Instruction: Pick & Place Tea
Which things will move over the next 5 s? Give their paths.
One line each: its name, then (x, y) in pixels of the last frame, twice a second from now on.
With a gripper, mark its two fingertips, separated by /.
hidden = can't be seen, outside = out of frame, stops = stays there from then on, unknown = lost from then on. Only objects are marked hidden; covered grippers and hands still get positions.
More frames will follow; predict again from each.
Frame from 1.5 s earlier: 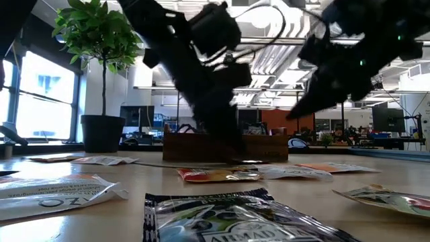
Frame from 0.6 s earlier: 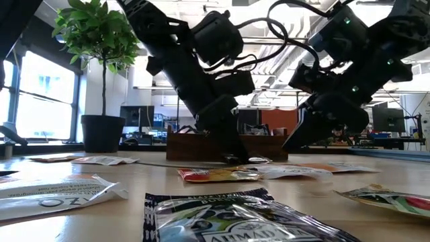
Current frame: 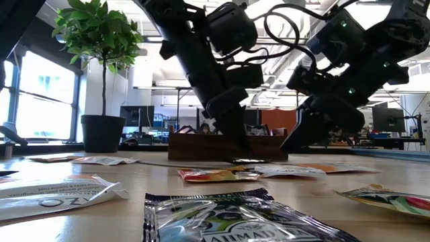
wooden tea box: (228, 147) (229, 147) (229, 147) (226, 146) (220, 146) (215, 146) (223, 146) (234, 147) stops
dark foil tea packet: (250, 161) (250, 161) (250, 161) (247, 161) (243, 161) (238, 160) (252, 161) (266, 153) (264, 118) (272, 121) (270, 131)
robot's left gripper: (248, 150)/(248, 150) (244, 145)/(244, 145) (223, 160)/(223, 160) (229, 158)/(229, 158) (230, 158)/(230, 158) (230, 160)/(230, 160) (229, 161)/(229, 161) (231, 155)/(231, 155) (237, 143)/(237, 143) stops
robot's right gripper: (281, 151)/(281, 151) (274, 143)/(274, 144) (273, 143)/(276, 145) (277, 148)/(282, 153) (278, 153)/(284, 158) (255, 158)/(262, 163) (265, 166)/(266, 166) (282, 151)/(282, 151) (275, 94)/(275, 94) (283, 107)/(283, 107) (279, 104)/(279, 103)

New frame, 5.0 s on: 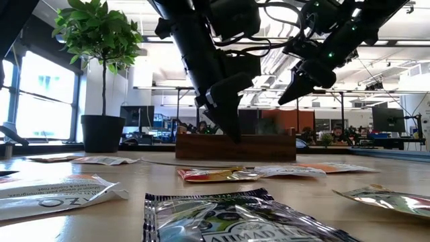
robot's left gripper: (238, 141)/(238, 141) (223, 137)/(223, 137) (181, 95)/(181, 95) (173, 89)/(173, 89) (173, 89)/(173, 89) (174, 89)/(174, 89) (175, 88)/(175, 88) (175, 88)/(175, 88) (175, 88)/(175, 88) (163, 90)/(163, 90) (83, 56)/(83, 56)
robot's right gripper: (279, 104)/(279, 103) (279, 104)/(279, 103) (268, 118)/(268, 116) (267, 123)/(267, 120) (270, 125)/(270, 122) (268, 123)/(268, 122) (268, 122)/(268, 122) (276, 125)/(276, 125) (275, 123)/(276, 122) (273, 109)/(277, 109) (269, 92)/(270, 93)

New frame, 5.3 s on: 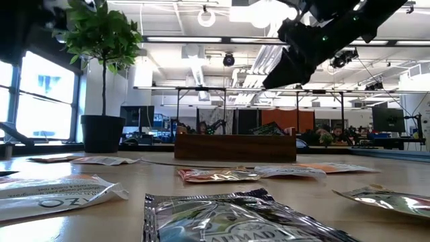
dark blackcurrant tea packet: (1, 174) (1, 174) (1, 176) (1, 176) (1, 176) (1, 176) (2, 177) (29, 171) (73, 160) (108, 154) (118, 153)
white and orange Tazo packet: (48, 196) (48, 196) (48, 196) (48, 196) (48, 196) (48, 196) (48, 196) (72, 197) (112, 199) (129, 200) (129, 200)
robot's left gripper: (9, 62)/(7, 61) outside outside outside outside outside outside outside (35, 138)/(35, 138) (116, 125)/(116, 125) (115, 123)/(115, 123)
robot's right gripper: (263, 84)/(265, 87) (256, 69)/(257, 73) (255, 61)/(255, 65) (256, 57)/(255, 62) (188, 75)/(184, 77) (50, 125)/(50, 126) (17, 132)/(17, 133) (46, 158)/(46, 158) (159, 98)/(159, 98) (262, 44)/(261, 45) (216, 78)/(212, 85)

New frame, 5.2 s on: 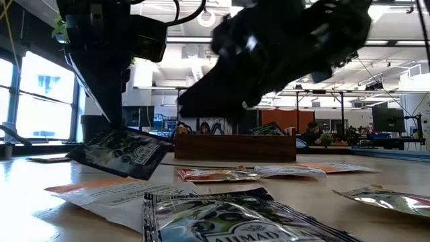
dark blackcurrant tea packet: (120, 153) (126, 151) (132, 149) (137, 145) (139, 143) (175, 122) (219, 96) (250, 90) (262, 101) (268, 124) (268, 130)
robot's left gripper: (118, 122)/(118, 122) (122, 120)/(122, 120) (134, 116)/(134, 116) (146, 106)/(146, 106) (153, 104)/(153, 104) (167, 101)/(167, 94) (189, 80)/(195, 73) (179, 31)/(185, 29) (161, 31)/(166, 30) (158, 36)/(164, 36) (158, 36)/(164, 36)
robot's right gripper: (179, 101)/(179, 112) (147, 108)/(153, 119) (151, 122)/(156, 134) (148, 114)/(150, 125) (147, 118)/(148, 119) (148, 118)/(148, 119) (214, 84)/(214, 84) (258, 76)/(258, 77) (272, 97)/(272, 97) (265, 117)/(265, 117) (267, 122)/(268, 124)

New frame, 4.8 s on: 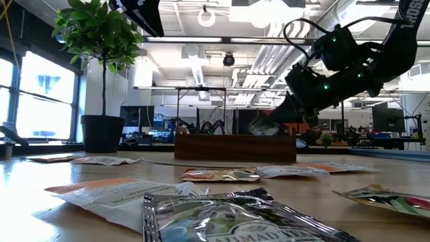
robot's left gripper: (158, 36)/(164, 36) (158, 37)/(163, 36) (159, 36)/(164, 36) (160, 35)/(166, 35) (158, 36)/(164, 36) (136, 38)/(140, 36) (123, 42)/(124, 35) (136, 92)/(133, 82) (128, 127)/(127, 122) (115, 157)/(113, 155) (121, 154)/(114, 149)
robot's right gripper: (266, 120)/(268, 121) (271, 116)/(274, 119) (272, 98)/(272, 99) (268, 132)/(268, 132) (266, 125)/(266, 125) (275, 83)/(275, 83) (297, 96)/(297, 96) (290, 87)/(286, 89) (287, 85)/(283, 89) (284, 87)/(281, 91) (285, 88)/(282, 91)

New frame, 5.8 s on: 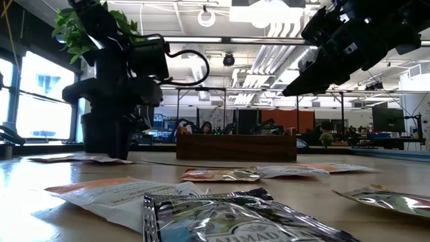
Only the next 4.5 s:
white paper tea packet: (100, 159) (112, 159) (124, 162) (124, 162) (124, 162) (124, 162) (124, 162) (123, 162) (121, 163) (115, 161)
robot's left gripper: (118, 169)/(110, 168) (128, 167)/(128, 166) (166, 148)/(166, 147) (152, 157)/(152, 155) (173, 143)/(173, 141) (189, 127)/(188, 123) (141, 135)/(129, 132) (130, 163)/(117, 169) (118, 173)/(115, 174) (134, 153)/(132, 154)

